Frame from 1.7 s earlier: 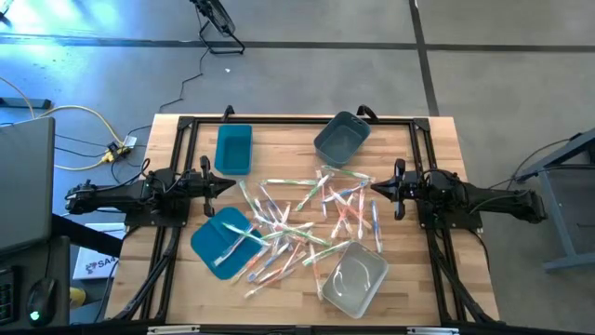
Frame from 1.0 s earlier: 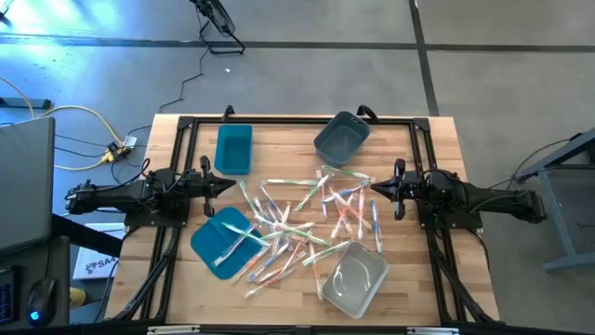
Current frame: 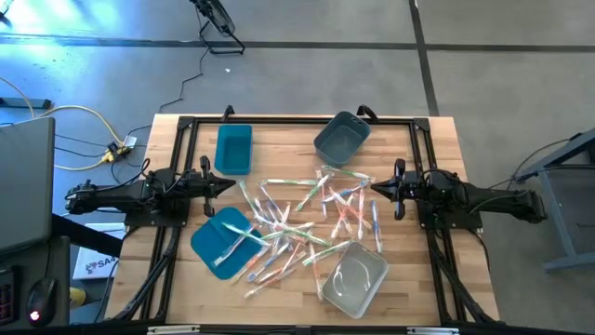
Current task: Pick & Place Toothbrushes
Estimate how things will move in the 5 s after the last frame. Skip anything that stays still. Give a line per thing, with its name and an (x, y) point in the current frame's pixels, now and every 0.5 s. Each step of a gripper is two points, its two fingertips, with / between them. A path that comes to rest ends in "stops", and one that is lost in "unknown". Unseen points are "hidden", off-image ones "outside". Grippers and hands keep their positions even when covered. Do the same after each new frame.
robot's right gripper: (371, 187)/(371, 187) (371, 187)/(371, 187) (371, 187)/(371, 187) (371, 186)/(371, 186) (371, 187)/(371, 187) (373, 180)/(373, 180) (373, 176)/(373, 176) (366, 173)/(366, 173) (351, 165)/(351, 165) (333, 160)/(333, 160) (321, 165)/(321, 165)

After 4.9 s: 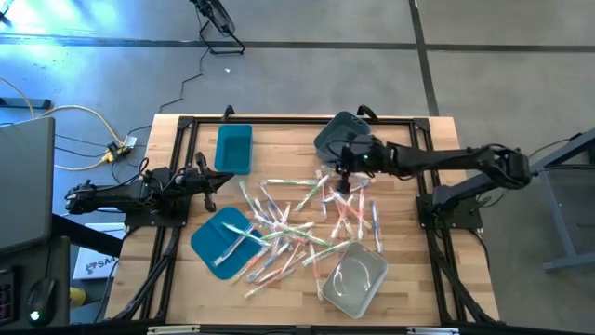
green wrapped toothbrush: (313, 192) (313, 192) (313, 192) (313, 192) (313, 192) (313, 192) (313, 192) (313, 192) (314, 192) (313, 188) (311, 177)
robot's right gripper: (323, 163)/(323, 163) (308, 166)/(308, 166) (310, 159)/(310, 159) (311, 167)/(311, 167) (312, 175)/(312, 166) (310, 192)/(310, 183) (311, 196)/(311, 188) (313, 197)/(312, 189) (313, 198)/(312, 192) (313, 196)/(313, 194) (309, 177)/(309, 177)

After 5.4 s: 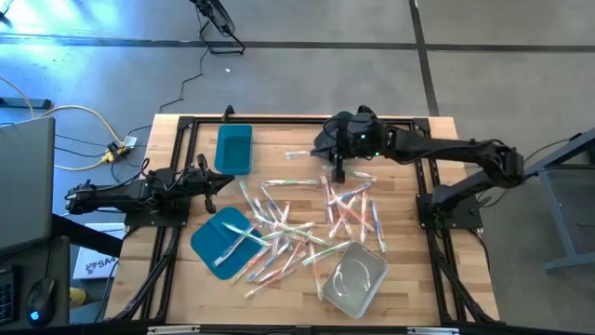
green wrapped toothbrush: (311, 153) (311, 146) (306, 144) (297, 146) stops
robot's left gripper: (235, 177)/(235, 177) (233, 173)/(233, 173) (228, 161)/(231, 171) (226, 160)/(229, 168) (234, 159)/(236, 166) (241, 160)/(244, 167) (250, 162)/(252, 169) (267, 151)/(268, 158) (273, 141)/(274, 150) (285, 138)/(287, 151) (284, 137)/(287, 151)
robot's right gripper: (312, 153)/(312, 152) (313, 142)/(313, 142) (309, 140)/(309, 140) (296, 145)/(296, 145) stops

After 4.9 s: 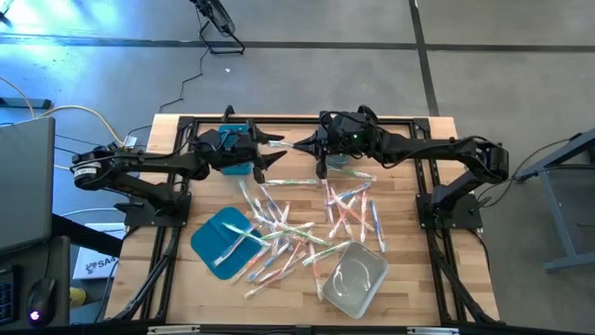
green wrapped toothbrush: (296, 146) (296, 146) (296, 147) (296, 147) (296, 149) (297, 152) (276, 149) (256, 146) (235, 143) (229, 138) (229, 140)
robot's left gripper: (284, 138)/(287, 151) (285, 139)/(286, 149) (285, 142)/(286, 146) (285, 144)/(286, 144) (286, 144)/(286, 145) (286, 145)/(286, 146) (262, 133)/(263, 134) (235, 131)/(235, 132) (226, 134)/(226, 135) (219, 129)/(220, 129) (222, 131)/(222, 131)
robot's right gripper: (295, 146)/(295, 145) (295, 146)/(295, 145) (295, 146)/(295, 145) (295, 146)/(295, 146) (294, 152)/(294, 147) (306, 150)/(308, 139) (326, 150)/(328, 140) stops

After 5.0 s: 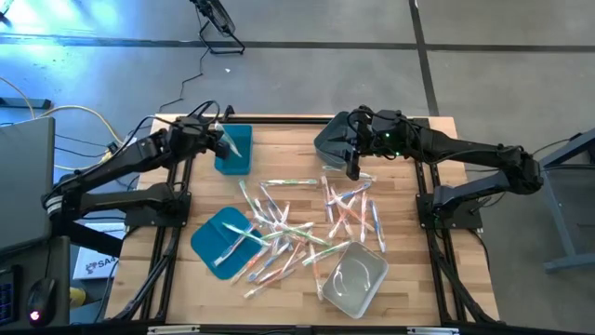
robot's left gripper: (222, 131)/(222, 131) (224, 134)/(224, 134) (223, 133)/(224, 133) (227, 136)/(228, 136) (232, 140)/(232, 140) (228, 138)/(235, 141) (223, 133)/(232, 136) (228, 131)/(236, 135) (234, 134)/(234, 134) (237, 141)/(237, 141) (244, 150)/(244, 150)
robot's right gripper: (327, 150)/(328, 141) (327, 151)/(329, 142) (327, 151)/(329, 142) (327, 152)/(329, 142) (327, 152)/(329, 142) (327, 152)/(329, 142) (327, 152)/(329, 142) (327, 151)/(329, 142) (329, 150)/(330, 146) (341, 141)/(341, 141) (354, 146)/(354, 146)

